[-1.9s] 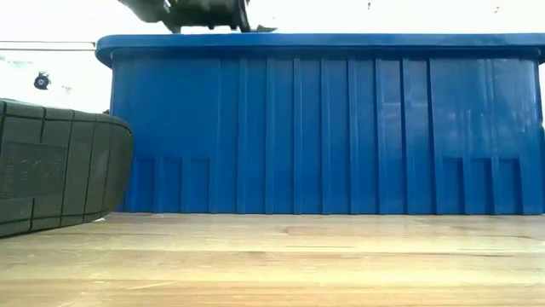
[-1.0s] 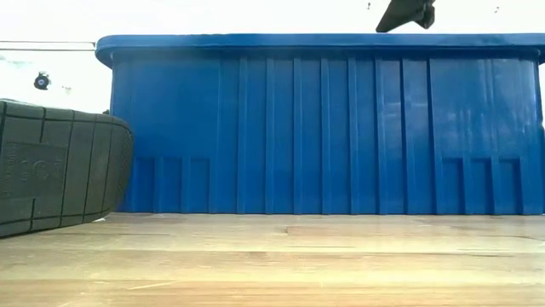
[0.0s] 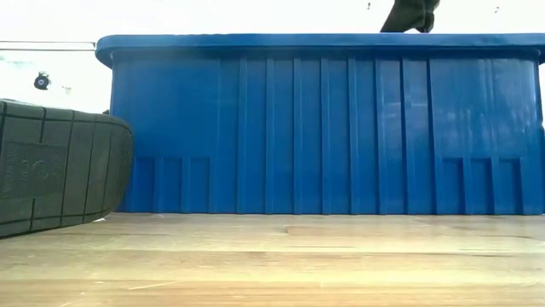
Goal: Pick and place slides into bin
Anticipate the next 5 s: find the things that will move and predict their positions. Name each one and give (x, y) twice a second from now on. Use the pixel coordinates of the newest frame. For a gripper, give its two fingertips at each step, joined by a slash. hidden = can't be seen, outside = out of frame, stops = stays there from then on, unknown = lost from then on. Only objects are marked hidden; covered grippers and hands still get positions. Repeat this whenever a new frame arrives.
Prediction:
dark green slide sandal: (61, 166) (61, 166) (61, 166) (61, 166) (61, 166) (71, 163) (83, 159) (137, 78) hidden hidden hidden
left gripper: outside (41, 19)/(0, 13) (28, 59)/(0, 55) (20, 91)/(0, 89) (12, 123)/(0, 123) (25, 136)/(11, 138) (37, 134)/(24, 136) outside outside outside (255, 94)/(266, 92)
right gripper: (378, 38)/(425, 34) (382, 43)/(427, 40) (392, 51)/(428, 48) (393, 52)/(429, 48) (394, 53)/(430, 49) (394, 53)/(431, 49) (394, 53)/(430, 49) (392, 52)/(430, 49) (391, 51)/(429, 48) stops

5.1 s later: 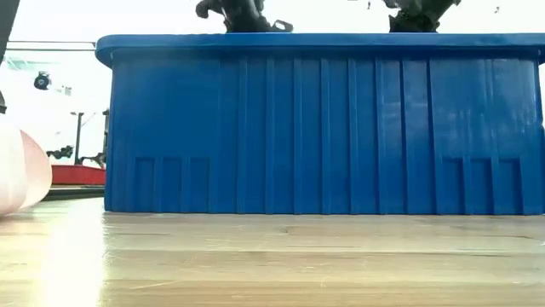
left gripper: (255, 94)/(266, 92) (243, 98)/(253, 96) (253, 105)/(264, 103) (267, 121)/(277, 120) (276, 140)/(286, 138) (271, 156)/(283, 154) (268, 162)/(281, 160) outside outside outside outside
right gripper: (387, 49)/(430, 47) (387, 22)/(453, 23) (382, 13)/(446, 20) (379, 12)/(441, 20) (377, 12)/(439, 20) (377, 12)/(439, 20) (377, 11)/(438, 19) (376, 9)/(437, 18) outside outside outside

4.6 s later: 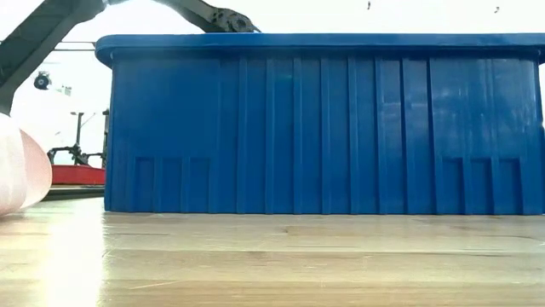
left gripper: outside outside outside outside outside outside (191, 59)/(234, 54) (170, 8)/(209, 0) outside outside outside
right gripper: outside outside outside outside outside outside outside outside outside (409, 2)/(456, 8) (450, 5)/(466, 7)

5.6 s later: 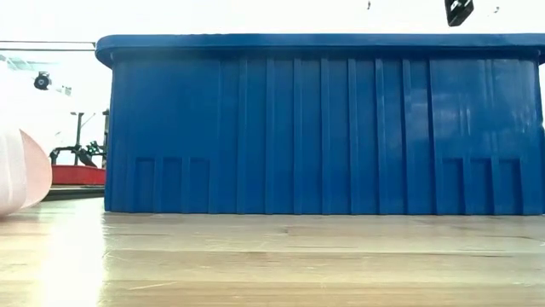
pink slide sandal: (20, 168) (20, 168) (20, 168) (20, 168) (20, 168) (20, 169) (17, 171) (17, 174) (46, 148) (151, 95) (322, 39)
left gripper: outside outside (12, 26)/(0, 21) (10, 67)/(0, 62) (8, 108)/(0, 104) (7, 147)/(0, 143) (21, 163)/(0, 159) (12, 172)/(0, 169) (66, 138)/(67, 133) (184, 59)/(193, 52) outside
right gripper: (449, 25)/(457, 26) (444, 32)/(452, 32) stops

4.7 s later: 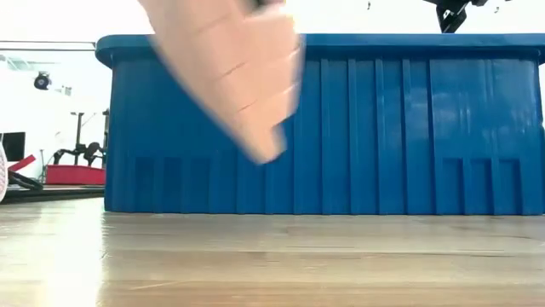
pink slide sandal: (233, 61) (381, 24) hidden hidden hidden hidden hidden hidden hidden hidden hidden
blue plastic bin: (324, 124) (324, 124) (324, 124) (324, 124) (324, 124) (323, 124) (322, 124) (310, 124) (301, 124) (301, 124) (296, 124)
left gripper: (260, 7)/(268, 0) outside outside outside (209, 128)/(219, 126) (200, 141)/(210, 139) outside outside outside outside outside
right gripper: (443, 34)/(451, 34) (443, 34)/(451, 34) (442, 30)/(451, 30) (415, 18)/(444, 31) (388, 6)/(436, 31) (376, 6)/(430, 32) stops

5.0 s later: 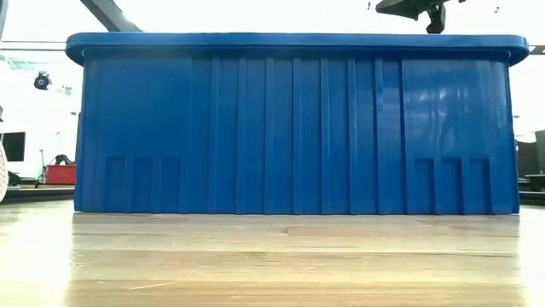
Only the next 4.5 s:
left gripper: outside outside (158, 30)/(203, 15) (126, 7)/(166, 0) (77, 8)/(43, 0) outside outside outside outside outside
right gripper: (376, 9)/(433, 32) (376, 9)/(433, 32) (376, 9)/(433, 32) (376, 10)/(433, 32) (373, 13)/(430, 35) (372, 23)/(433, 40) (372, 25)/(433, 42) stops

